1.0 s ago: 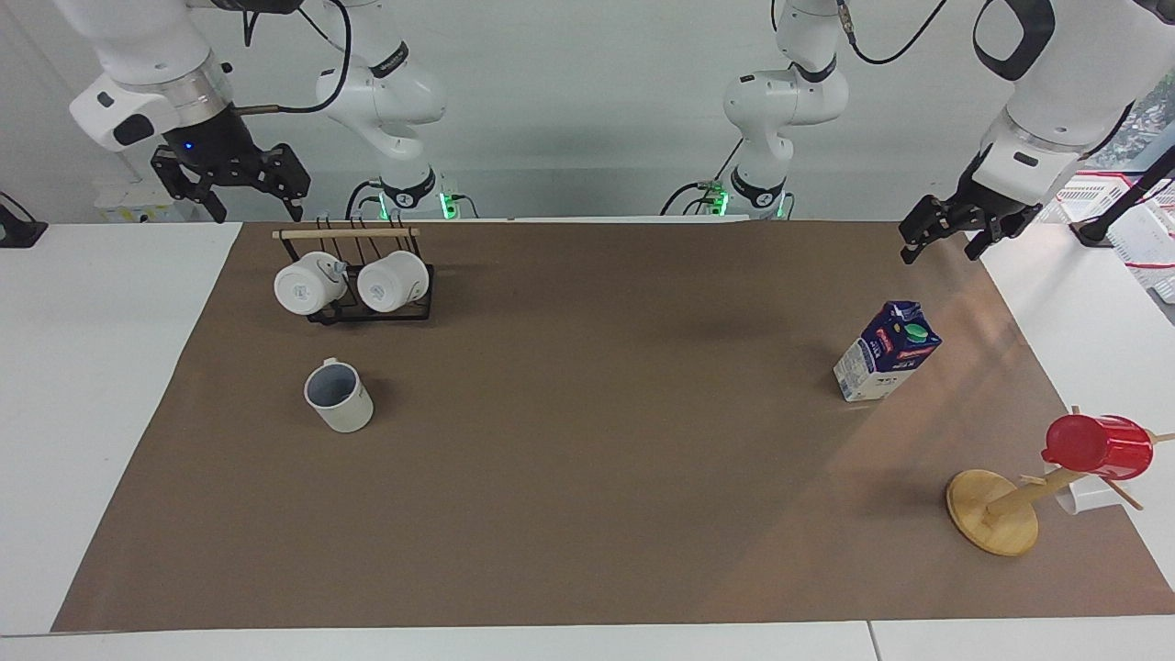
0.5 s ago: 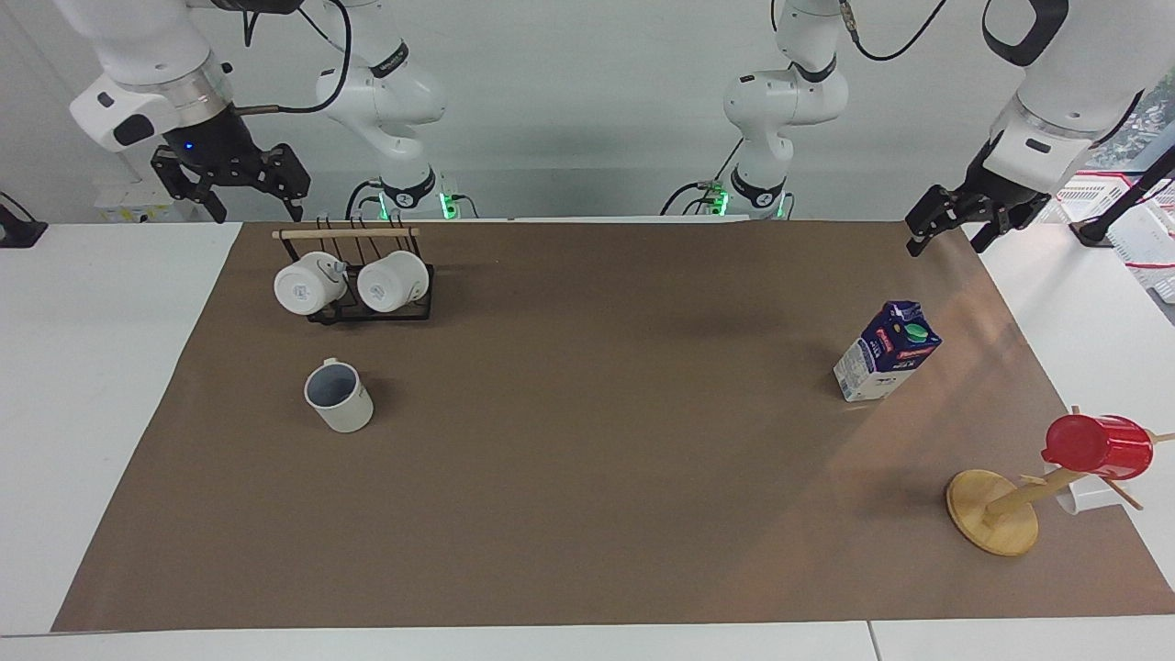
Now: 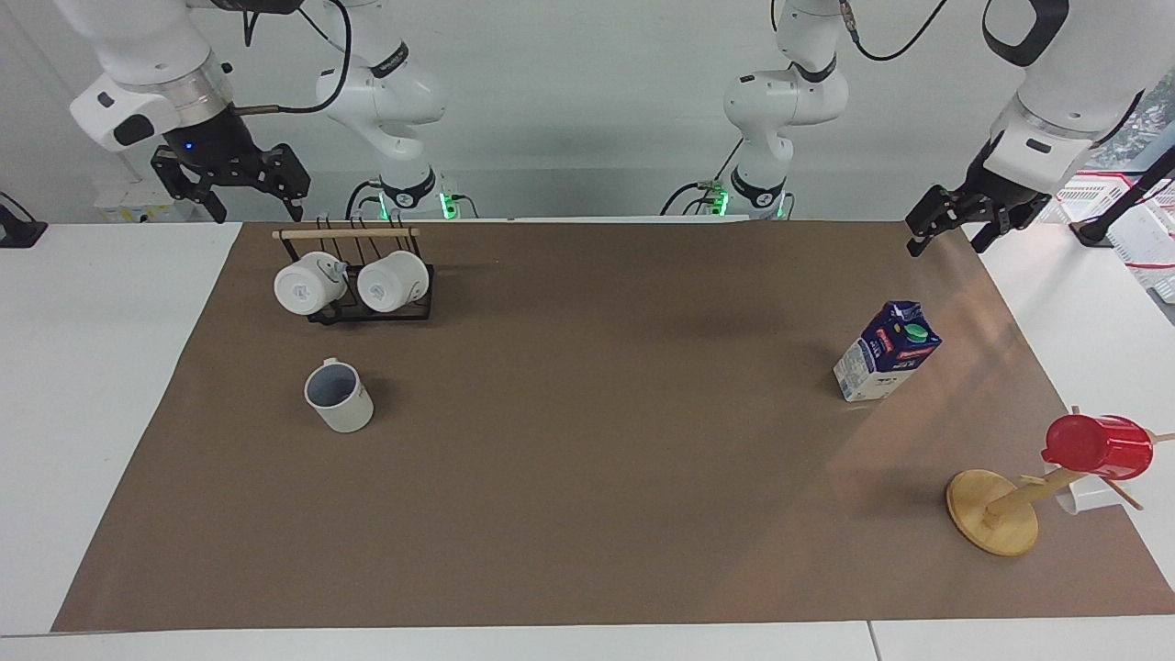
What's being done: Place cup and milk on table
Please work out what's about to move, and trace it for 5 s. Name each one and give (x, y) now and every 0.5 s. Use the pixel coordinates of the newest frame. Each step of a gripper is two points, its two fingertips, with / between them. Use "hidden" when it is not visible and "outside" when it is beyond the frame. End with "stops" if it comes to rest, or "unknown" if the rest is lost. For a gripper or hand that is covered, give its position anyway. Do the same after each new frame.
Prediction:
white cup with grey interior: (338, 395) (338, 395) (338, 395) (338, 395) (338, 395) (338, 395) (336, 393) (391, 390) (512, 381) (522, 372) (539, 368)
blue and white milk carton: (887, 353) (887, 353) (887, 353) (887, 353) (887, 353) (887, 353) (887, 353) (893, 354) (905, 325) (895, 326) (828, 344)
robot's left gripper: (916, 252)/(976, 248) (914, 253)/(974, 249) (916, 261)/(976, 257) (898, 307)/(954, 303) (887, 336)/(939, 331) (885, 339)/(936, 333) (891, 343)/(936, 338) (907, 339)/(929, 336) (921, 302)/(945, 299) (919, 300)/(942, 298) (840, 320)/(865, 317)
robot's right gripper: (224, 217)/(296, 216) (224, 217)/(296, 216) (231, 256)/(300, 252) (238, 346)/(302, 328) (266, 409)/(323, 387) (291, 407)/(328, 390) (308, 401)/(310, 400) (365, 400)/(367, 399) (487, 388)/(489, 387) (495, 378)/(497, 378) (516, 373)/(518, 372)

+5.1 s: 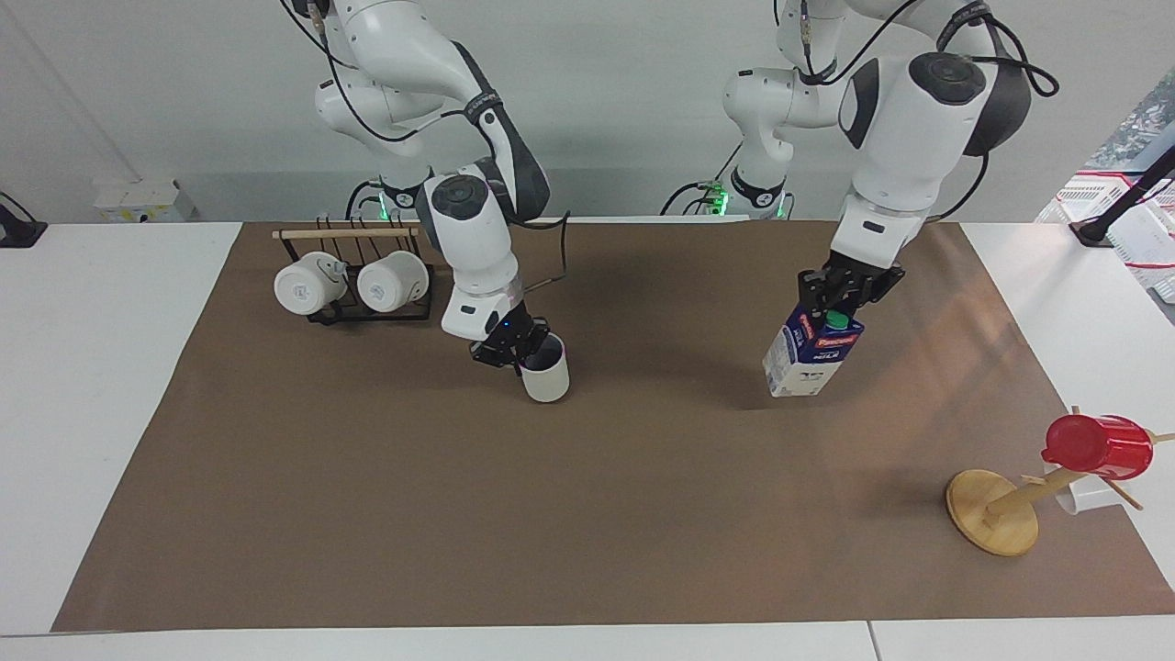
blue and white milk carton: (811, 349) (714, 354) (642, 359) (611, 363) stops
robot's left gripper: (815, 327)/(840, 322) (706, 330)/(730, 325) (629, 339)/(653, 333) (597, 339)/(621, 334) (596, 346)/(619, 341) (591, 347)/(623, 341) (604, 324)/(661, 311) (729, 305)/(788, 293) (852, 293)/(911, 286) (901, 268)/(963, 262) (911, 255)/(972, 250)
robot's right gripper: (520, 373)/(522, 372) (501, 379)/(532, 367) (394, 361)/(453, 350) (285, 308)/(348, 308) (202, 228)/(269, 234) (198, 237)/(265, 243) (195, 234)/(262, 241) (196, 234)/(263, 241) (198, 234)/(265, 240) (207, 237)/(275, 241) (208, 241)/(279, 243)

